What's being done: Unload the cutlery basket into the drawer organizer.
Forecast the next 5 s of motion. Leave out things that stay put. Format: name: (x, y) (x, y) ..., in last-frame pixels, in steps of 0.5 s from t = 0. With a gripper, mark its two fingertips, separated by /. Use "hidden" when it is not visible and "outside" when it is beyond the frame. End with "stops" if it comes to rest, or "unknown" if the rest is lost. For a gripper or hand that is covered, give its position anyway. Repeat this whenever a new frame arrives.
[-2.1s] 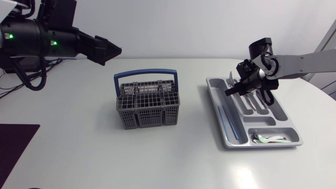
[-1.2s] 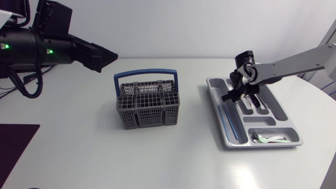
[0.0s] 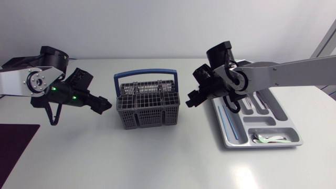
gray cutlery basket with blue handle: (148, 101) (150, 100) (152, 98) stops
robot's left gripper: (95, 105)/(110, 113) (106, 100)/(121, 109) (107, 98)/(122, 106) (82, 84)/(101, 92) (59, 77)/(84, 88) (45, 80)/(73, 91) (40, 96)/(71, 104) (41, 116)/(71, 119) (42, 121)/(71, 122) stops
robot's right gripper: (187, 98)/(196, 91) (181, 99)/(191, 92) (182, 99)/(192, 92) (199, 86)/(217, 75) (234, 75)/(261, 62) (255, 82)/(288, 69) (268, 94)/(305, 86) (264, 110)/(296, 107) (262, 115)/(292, 114) stops

